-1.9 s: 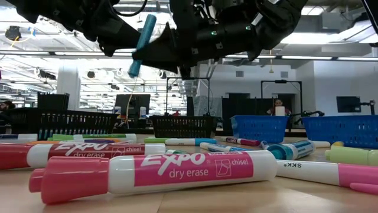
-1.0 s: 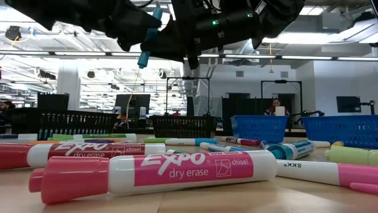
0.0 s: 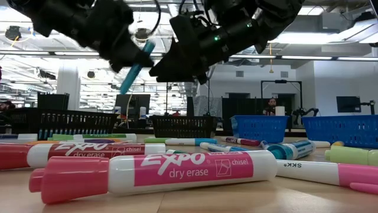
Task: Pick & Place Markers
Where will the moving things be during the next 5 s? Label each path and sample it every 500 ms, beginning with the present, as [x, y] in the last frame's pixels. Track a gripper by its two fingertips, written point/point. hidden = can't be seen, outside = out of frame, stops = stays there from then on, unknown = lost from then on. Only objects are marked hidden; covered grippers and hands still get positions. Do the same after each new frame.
blue highlighter: [137, 67] [80, 96] [81, 115] hidden hidden hidden hidden hidden hidden hidden hidden
robot's left gripper: [154, 67]/[154, 64] [94, 103]/[95, 101] [88, 116]/[90, 114] [85, 87]/[79, 81] outside outside outside outside outside outside [83, 65]/[81, 62]
robot's right gripper: [151, 74]/[156, 80] [150, 74]/[157, 82] [149, 73]/[156, 81] [147, 67]/[153, 77] [153, 78]/[158, 85] [156, 84]/[160, 90] [157, 87]/[161, 92] stops

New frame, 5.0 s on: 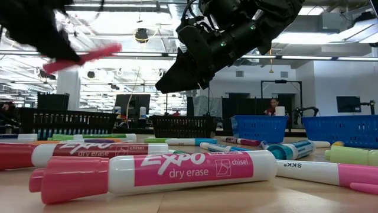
pink highlighter: [82, 59] [60, 110] hidden hidden hidden hidden hidden hidden hidden hidden hidden
black plastic basket: [67, 124] [67, 124] [67, 124] [66, 124] [62, 121] [59, 123] stops
robot's left gripper: [83, 65]/[81, 62] [67, 120]/[67, 118] [63, 96]/[59, 89] [33, 103]/[8, 92] outside outside [74, 61]/[68, 58] [70, 110]/[67, 108] [89, 94]/[89, 90] [112, 63]/[111, 58] [126, 46]/[127, 44]
robot's right gripper: [157, 88]/[161, 91] [157, 88]/[161, 92] [157, 88]/[161, 92] [157, 88]/[161, 92] [157, 88]/[161, 92] [157, 88]/[161, 92] [157, 88]/[161, 92] [157, 88]/[161, 92] [168, 77]/[171, 82] [262, 83]/[263, 93] [345, 125]/[351, 134]

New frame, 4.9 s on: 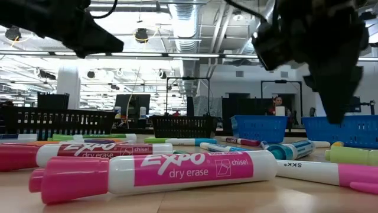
yellow highlighter: [354, 156] [354, 156] [354, 156] [332, 139] [293, 98] [181, 60] [165, 50] [162, 44] [161, 42] [138, 53] [106, 66]
teal Expo marker: [289, 151] [289, 151] [289, 151] [270, 149] [244, 146] [232, 145] stops
robot's left gripper: [123, 48]/[123, 45] [132, 41]/[135, 39] [136, 39]/[138, 37] [136, 37]/[138, 36] [138, 35]/[139, 32] [144, 48]/[142, 44] [154, 56]/[152, 48] [166, 51]/[166, 43] [171, 49]/[171, 46] [158, 66]/[158, 63] [75, 97]/[74, 94]
robot's right gripper: [334, 114]/[338, 124] [362, 126]/[371, 138] outside [340, 163]/[340, 165] [258, 87]/[257, 91] [168, 44]/[170, 46] [156, 29]/[158, 32] [155, 25]/[157, 28] [155, 26]/[158, 29] [158, 38]/[163, 44] [158, 39]/[165, 46]

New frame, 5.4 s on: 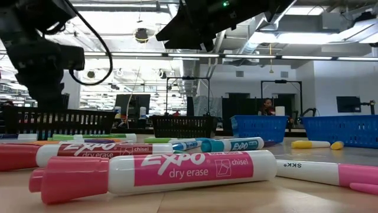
teal Expo marker: [232, 145] [233, 145] [233, 145] [233, 145] [233, 145] [243, 145] [249, 130] [258, 80] [265, 110] [258, 115] hidden
robot's left gripper: [64, 118]/[63, 115] [80, 102]/[80, 97] [112, 64]/[110, 57] [112, 64]/[110, 58] [112, 65]/[110, 58] [112, 65]/[110, 59] [112, 65]/[110, 58] [112, 65]/[110, 59] [112, 66]/[110, 60] [111, 73]/[109, 67] [117, 65]/[115, 59]
robot's right gripper: [158, 39]/[165, 46] [158, 40]/[165, 47] [167, 53]/[170, 62] [227, 94]/[221, 99] [232, 117]/[223, 119] [242, 152]/[234, 150] [243, 123]/[239, 125] [248, 74]/[250, 73] [253, 115]/[257, 115] [248, 118]/[254, 118] [247, 106]/[252, 105]

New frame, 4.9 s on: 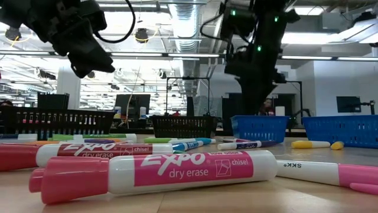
white marker with yellow cap: [311, 144] [311, 144] [311, 144] [309, 144] [307, 144] [319, 100] [337, 94] hidden hidden hidden hidden
robot's left gripper: [114, 70]/[112, 64] [132, 36]/[128, 31] [140, 39]/[137, 36] [143, 41]/[141, 39] [143, 41]/[141, 38] [143, 40]/[141, 37] [144, 39]/[142, 36] [144, 37]/[142, 34] stops
robot's right gripper: [245, 111]/[252, 110] [288, 98]/[287, 101] [309, 122]/[307, 121] [308, 147]/[306, 145] [300, 146]/[300, 146] [302, 97]/[303, 97] [340, 91]/[340, 90] [350, 116]/[352, 114] [336, 117]/[342, 116] [319, 100]/[325, 103] [351, 133]/[356, 132]

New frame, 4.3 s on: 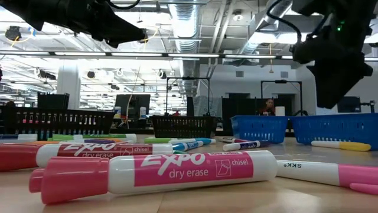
white marker with yellow cap: [341, 145] [341, 145] [341, 145] [337, 141] [319, 121] [352, 99] hidden hidden hidden hidden hidden
robot's right gripper: [321, 107]/[328, 108] [331, 108]/[335, 111] [347, 139]/[352, 136] [342, 153]/[347, 150] [321, 131]/[322, 131] [354, 102]/[355, 101] [347, 112]/[351, 108] [370, 60]/[362, 70] outside outside outside

